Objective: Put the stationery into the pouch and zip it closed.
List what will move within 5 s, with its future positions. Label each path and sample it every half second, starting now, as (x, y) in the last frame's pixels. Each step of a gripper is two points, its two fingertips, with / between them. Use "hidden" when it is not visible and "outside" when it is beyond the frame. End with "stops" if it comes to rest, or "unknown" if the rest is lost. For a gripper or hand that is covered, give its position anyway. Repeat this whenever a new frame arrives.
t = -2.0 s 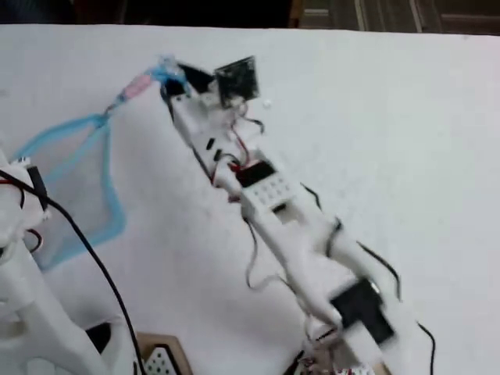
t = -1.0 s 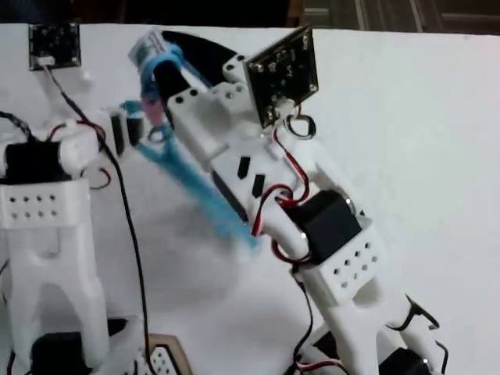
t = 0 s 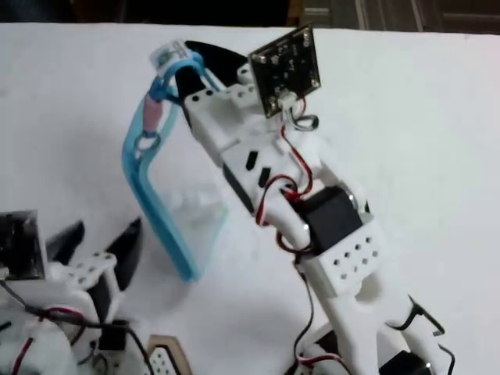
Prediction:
blue-trimmed mesh zipper pouch: (175, 195) (174, 195) (168, 191) (184, 180) (200, 169) (210, 167) (214, 180) (220, 188) (213, 189) (200, 184) (182, 203)
green glue stick: (197, 200) (197, 200) (178, 191) (201, 174) (224, 157) (241, 151) hidden hidden hidden (211, 172) hidden
left gripper: (82, 221)/(141, 217) (105, 201)/(165, 194) (122, 170)/(137, 170) (132, 162)/(155, 163) (143, 154)/(172, 157) (154, 147)/(192, 151) (168, 158)/(212, 165) (181, 172)/(227, 183) (194, 189)/(237, 203) (174, 167)/(189, 170) (151, 190)/(164, 192)
right gripper: (177, 49)/(187, 41) (177, 49)/(186, 41) (177, 50)/(186, 42) (208, 39)/(217, 32) (239, 29)/(249, 22) (256, 32)/(267, 26) (247, 54)/(258, 46) (243, 63)/(254, 56) (233, 68)/(244, 60) (229, 70)/(240, 62) (249, 45)/(259, 38)

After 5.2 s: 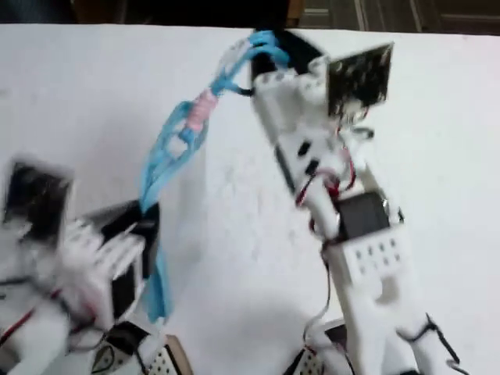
blue-trimmed mesh zipper pouch: (175, 211) (173, 215) (173, 213) (173, 211) (170, 182) (166, 154) (162, 125) (163, 153) (165, 181) (166, 192) (166, 192)
green glue stick: hidden (199, 199) (201, 198) (205, 198) hidden hidden hidden hidden (186, 187) stops
left gripper: (142, 201)/(156, 203) (128, 220)/(144, 222) (127, 216)/(144, 219) (127, 216)/(142, 218) (132, 180)/(145, 183) (137, 144)/(148, 147) (142, 109)/(152, 112) (171, 133)/(182, 139) (199, 158)/(213, 166) (169, 187)/(183, 194) (140, 209)/(152, 213)
right gripper: (257, 34)/(267, 27) outside outside outside outside outside (312, 185)/(320, 180) (310, 212)/(317, 208) (308, 239)/(315, 236) (306, 246)/(313, 244) (309, 237)/(316, 234)

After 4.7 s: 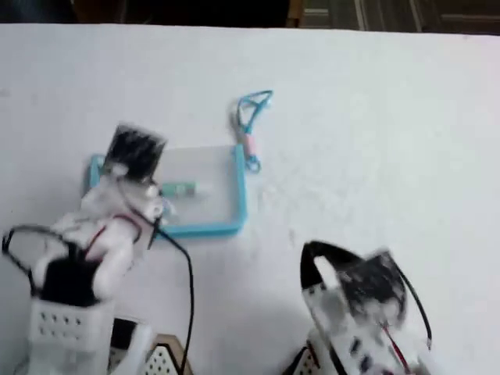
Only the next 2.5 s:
left gripper: (141, 199)/(155, 205) (139, 215)/(150, 219) (133, 225)/(145, 228) (129, 233)/(141, 236) stops
right gripper: (305, 245)/(312, 241) (312, 232)/(319, 229) (310, 249)/(317, 245) (308, 262)/(315, 259) stops

